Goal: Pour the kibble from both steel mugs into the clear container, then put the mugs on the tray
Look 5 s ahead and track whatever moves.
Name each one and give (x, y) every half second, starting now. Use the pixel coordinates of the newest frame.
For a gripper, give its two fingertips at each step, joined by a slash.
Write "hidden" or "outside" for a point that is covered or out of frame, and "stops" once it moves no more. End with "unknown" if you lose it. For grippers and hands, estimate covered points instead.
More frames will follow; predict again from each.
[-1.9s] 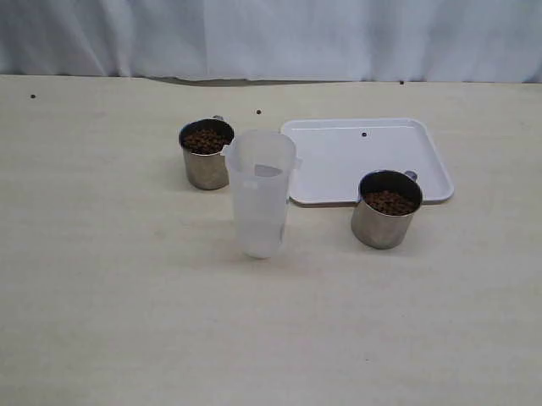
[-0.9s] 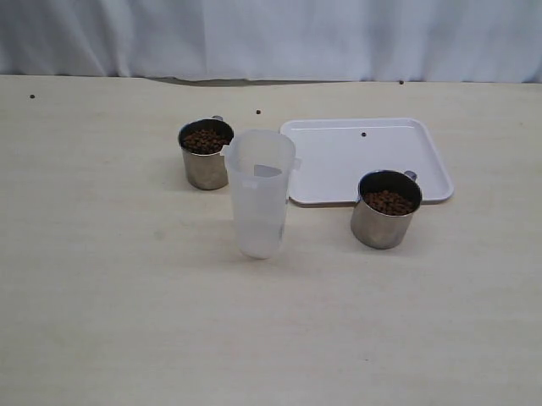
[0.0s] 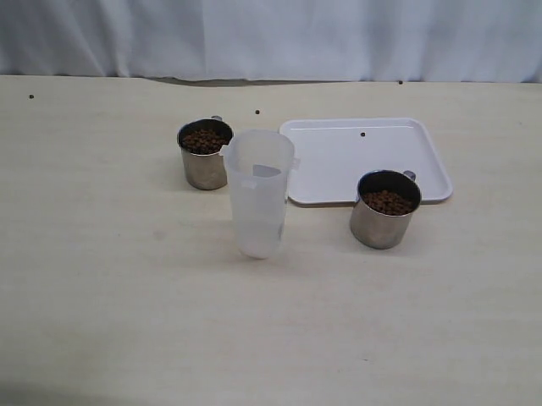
robot's left gripper: outside (18, 118)/(18, 118) (35, 161)/(35, 161) (84, 172)/(84, 172) (138, 149)/(156, 168) (148, 153)/(174, 183) (189, 143)/(214, 174) (193, 130)/(219, 156) stops

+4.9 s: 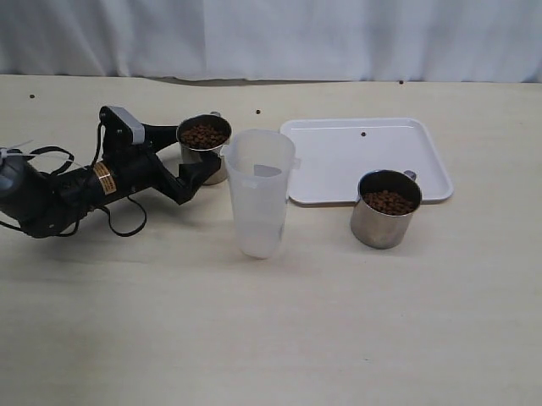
steel mug: (204, 150) (205, 149) (201, 145) (189, 139) (178, 132) (115, 44) (185, 62) (193, 78) (197, 84) stops
brown kibble: (203, 144) (204, 143) (200, 139) (188, 133) (177, 126) (109, 34) (185, 57) (196, 78) (202, 89) (204, 90) (207, 90)
robot's left gripper: (192, 133)/(218, 158) (202, 136)/(227, 161) (200, 127)/(227, 150) (211, 126)/(238, 150) (208, 131)/(231, 151) (128, 30)/(156, 55) (198, 57)/(227, 97) (202, 66)/(228, 111) (204, 74)/(224, 123) (204, 79)/(220, 130) (202, 65)/(217, 118)

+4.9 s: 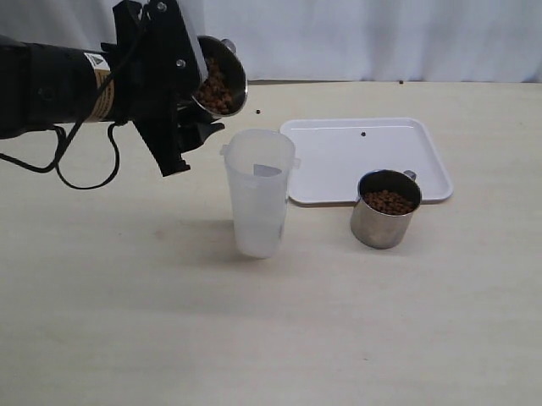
steel mug: (196, 79) (206, 87) (213, 92) (212, 90) (210, 95) (214, 79) (221, 77) (223, 77) stops
brown kibble: (204, 88) (217, 96) (227, 103) (226, 101) (225, 108) (229, 94) (237, 94) (241, 99) (242, 101) (243, 103) (247, 120)
robot's left gripper: (204, 66)/(219, 118) (212, 69)/(223, 123) (218, 68)/(225, 124) (219, 64)/(222, 120) (219, 69)/(219, 123) (224, 52)/(222, 108) (229, 48)/(224, 103) (235, 46)/(225, 101) (235, 46)/(223, 100) stops

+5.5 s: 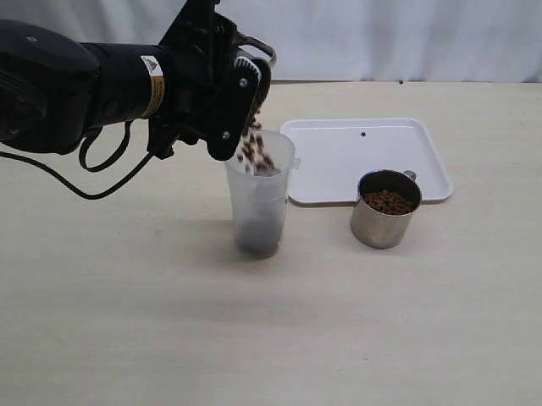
steel mug: (226, 74) (227, 73) (227, 73) (228, 73) (228, 73) (230, 72) (235, 72) (239, 71) (243, 72) (244, 73) (246, 75)
brown kibble: (253, 149) (257, 207) (258, 231) stops
robot's left gripper: (238, 47)/(221, 98) (239, 48)/(220, 98) (240, 48)/(219, 98) (241, 49)/(218, 97) (241, 49)/(219, 98) (242, 48)/(219, 97) (246, 52)/(224, 100) (254, 47)/(231, 96) (259, 47)/(234, 95) (260, 48)/(232, 93) (265, 51)/(234, 94)

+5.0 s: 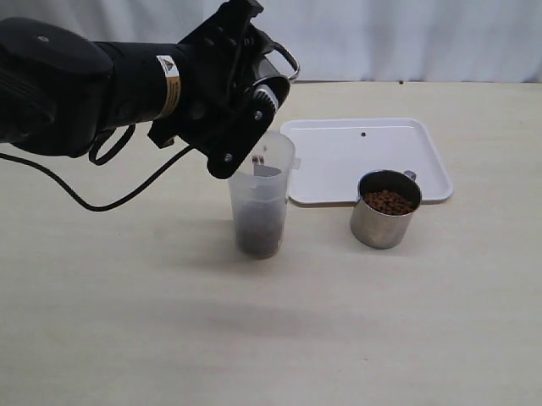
steel mug: (246, 75) (246, 74) (246, 75) (247, 76) (248, 73) (248, 65) (252, 61) (225, 54) (172, 66) (157, 121) (150, 169)
robot's left gripper: (265, 51)/(234, 94) (265, 51)/(231, 91) (268, 51)/(231, 87) (276, 59)/(235, 87) (279, 63)/(235, 86) (283, 44)/(238, 66) (284, 46)/(237, 64) (241, 18)/(246, 80) (110, 52)/(145, 86) (108, 139)/(136, 161) (176, 163)/(196, 189)

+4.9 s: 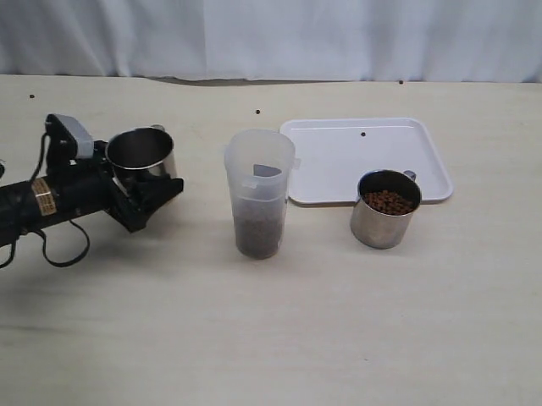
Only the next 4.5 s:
steel mug: (145, 165) (170, 184) (141, 178) (140, 184) (141, 187) stops
robot's left gripper: (159, 155)/(181, 180) (180, 175)/(202, 199) (145, 168)/(168, 190) (148, 171)/(170, 194) (145, 164)/(168, 193) (138, 131)/(163, 161) (149, 92)/(171, 117) (84, 24)/(84, 24) outside outside

